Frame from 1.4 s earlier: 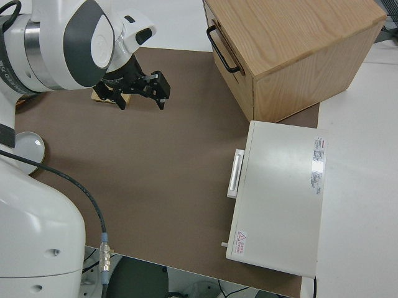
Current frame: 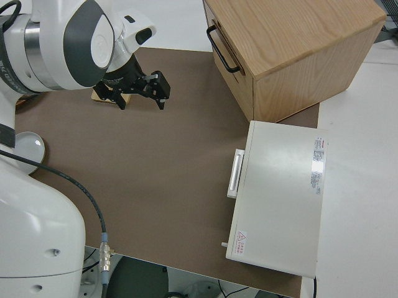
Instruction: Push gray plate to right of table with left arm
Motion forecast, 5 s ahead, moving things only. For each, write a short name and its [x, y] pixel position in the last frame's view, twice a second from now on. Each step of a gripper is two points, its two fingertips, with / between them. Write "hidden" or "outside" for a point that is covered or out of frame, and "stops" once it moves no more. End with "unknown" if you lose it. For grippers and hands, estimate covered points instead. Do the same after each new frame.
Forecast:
gray plate: [24, 155] [24, 155] [24, 155] [24, 155] [24, 155] [22, 157] [31, 157] [46, 157] [60, 157] [86, 157] [113, 158]
left gripper: outside outside outside outside outside [6, 156]/[4, 158] [15, 156]/[13, 158] [29, 156]/[27, 158] [44, 156]/[42, 158] [68, 158]/[66, 160] [94, 161]/[92, 163]

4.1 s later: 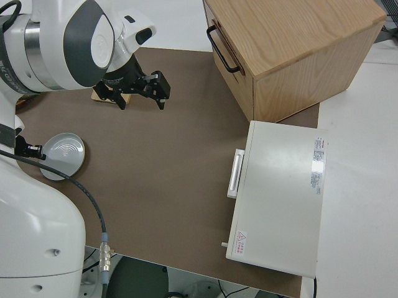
gray plate: [62, 156] [89, 157] [117, 158] [133, 159] [141, 159] [145, 160] stops
left gripper: [45, 156]/[44, 158] [72, 159]/[70, 161] [98, 161]/[96, 163] [114, 163]/[112, 164] [124, 164]/[121, 165] [129, 161]/[118, 165] [118, 154]/[97, 158] [86, 143]/[64, 144] [63, 135]/[40, 134] outside outside

